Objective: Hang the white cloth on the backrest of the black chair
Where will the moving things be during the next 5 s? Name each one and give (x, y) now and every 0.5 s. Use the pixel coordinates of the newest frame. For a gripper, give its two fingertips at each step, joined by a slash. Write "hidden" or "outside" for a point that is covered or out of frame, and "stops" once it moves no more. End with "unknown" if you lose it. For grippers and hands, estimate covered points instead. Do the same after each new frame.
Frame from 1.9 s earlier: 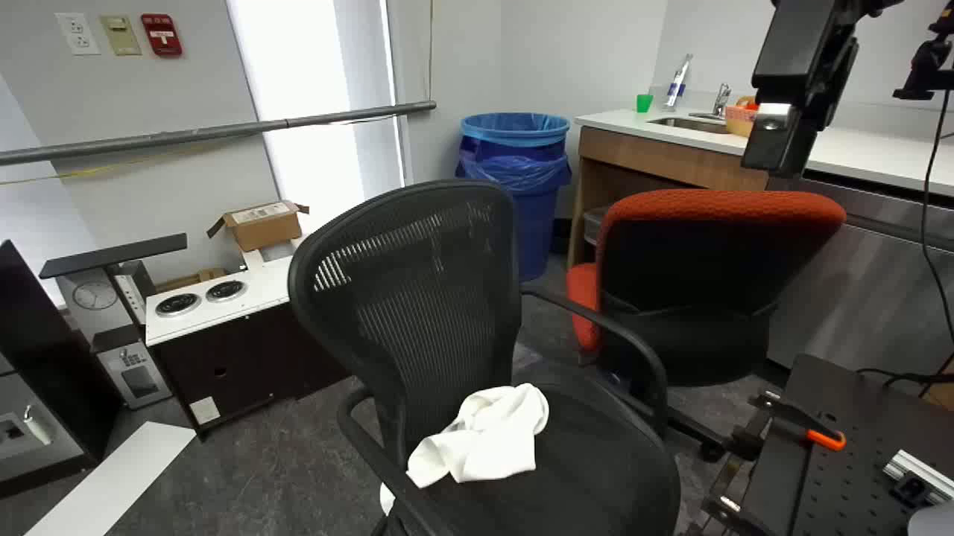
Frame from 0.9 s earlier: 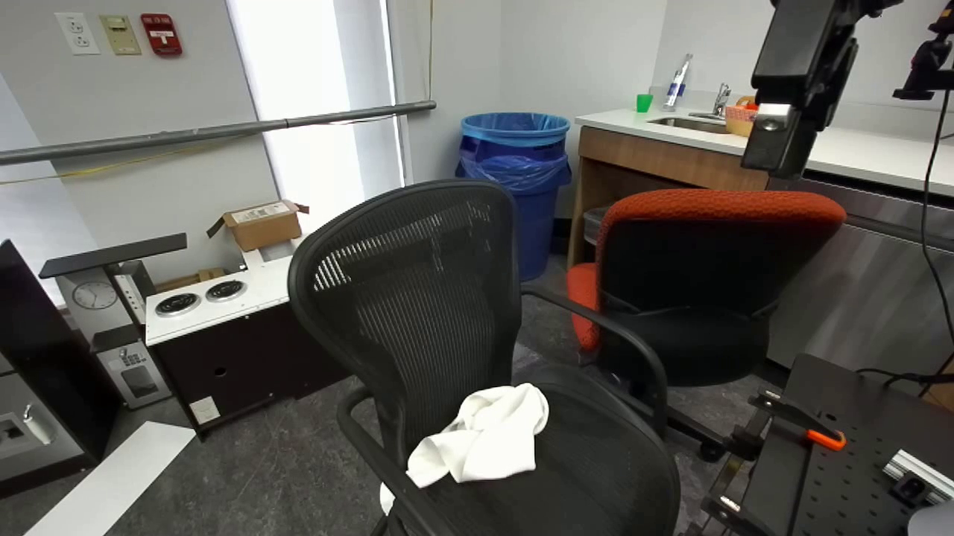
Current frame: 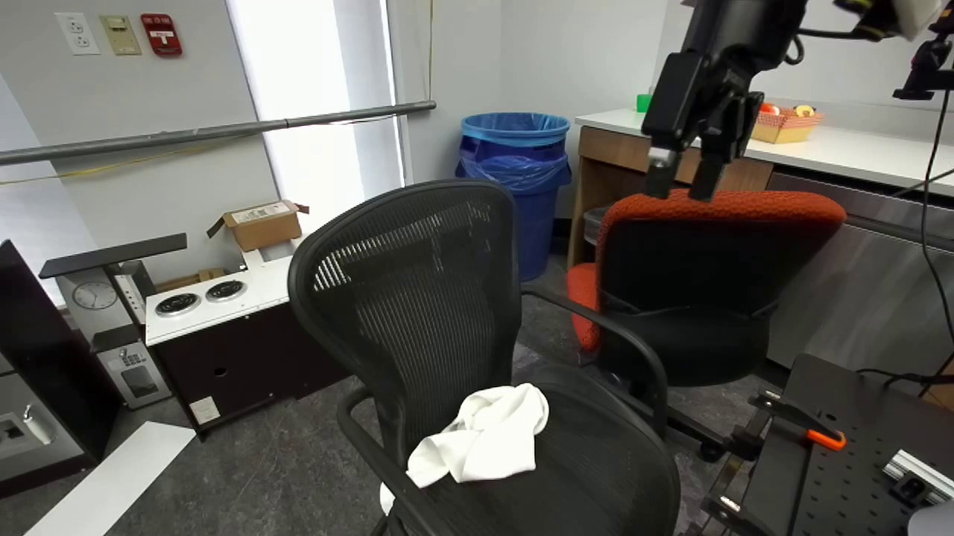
gripper: (698, 197)/(656, 195) (624, 236)/(579, 243) (568, 254)/(524, 268) (559, 253)/(515, 267) (562, 258)/(518, 272) (556, 282)/(511, 296) (522, 306)/(481, 322) (516, 324)/(479, 342) (519, 345)/(484, 365) (520, 367)/(485, 386) (516, 383)/(481, 400)

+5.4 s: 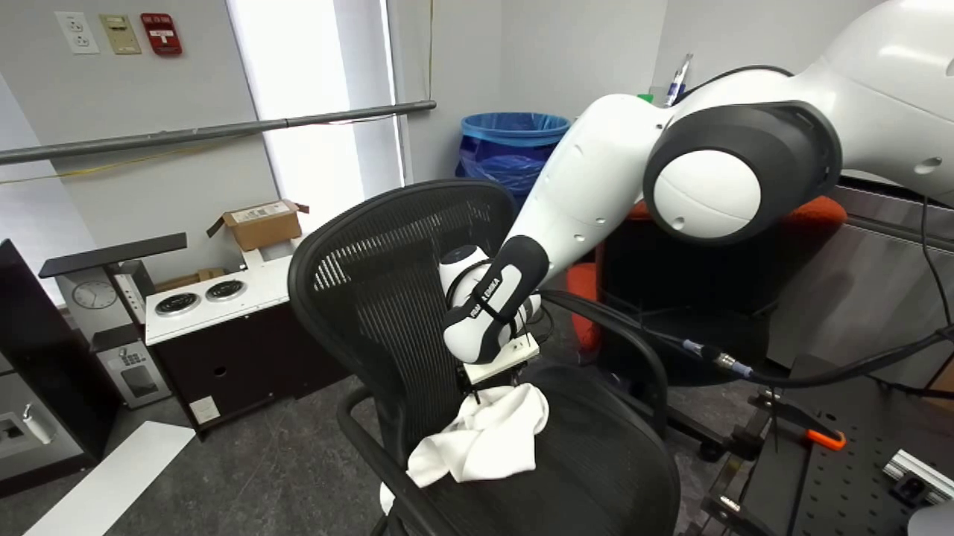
gripper: (515, 381)/(480, 399) (525, 392)/(490, 410) (537, 408)/(509, 429) (527, 410)/(518, 418) (528, 401)/(510, 415) (522, 374)/(492, 396) (523, 366)/(492, 387) (538, 394)/(511, 420) (543, 406)/(522, 428) (531, 413)/(525, 419) (522, 404)/(518, 407)

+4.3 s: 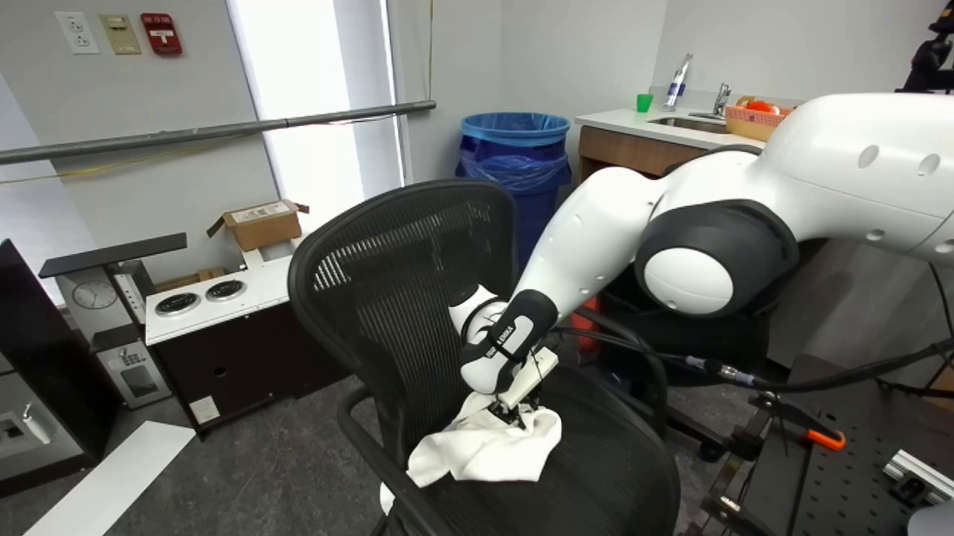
white cloth: (486, 445) (481, 436) (476, 427) (471, 417) (465, 391) (461, 368) (459, 362) (457, 358) (438, 327) (416, 291) (415, 289)
gripper: (537, 409)/(523, 424) (529, 412)/(526, 415) (505, 384)/(501, 387) (475, 339)/(471, 341) (460, 299)/(456, 301) (439, 250)/(434, 251) (438, 249)/(433, 250) (436, 248)/(431, 249) (394, 201)/(388, 201) (356, 126)/(350, 125) (357, 125)/(351, 124)

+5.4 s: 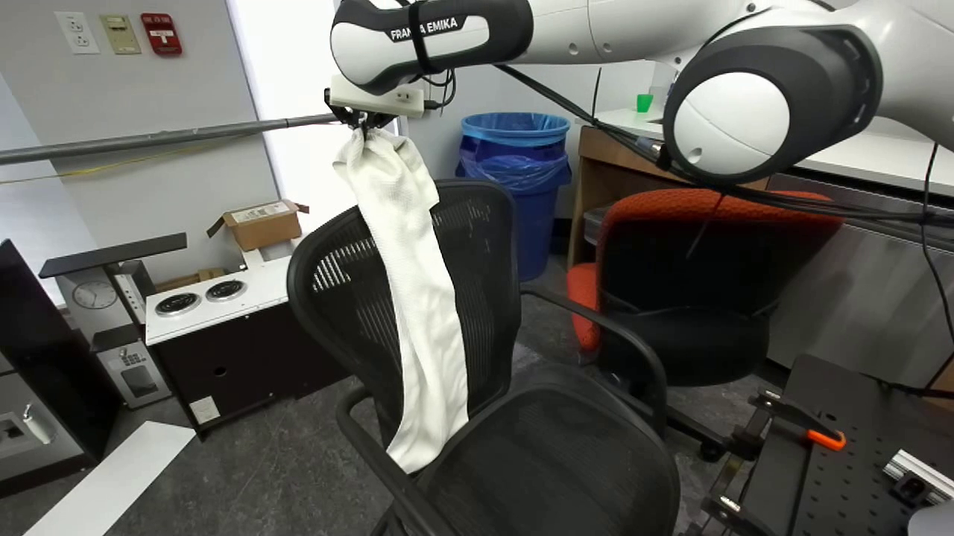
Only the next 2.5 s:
white cloth: (416, 293) (421, 303) (422, 305) (422, 305) (425, 310) (426, 315)
gripper: (364, 136)/(358, 135) (378, 156)/(372, 156) (379, 158)/(373, 158) (379, 159)/(374, 158) (385, 160)/(369, 160) (395, 158)/(355, 156)

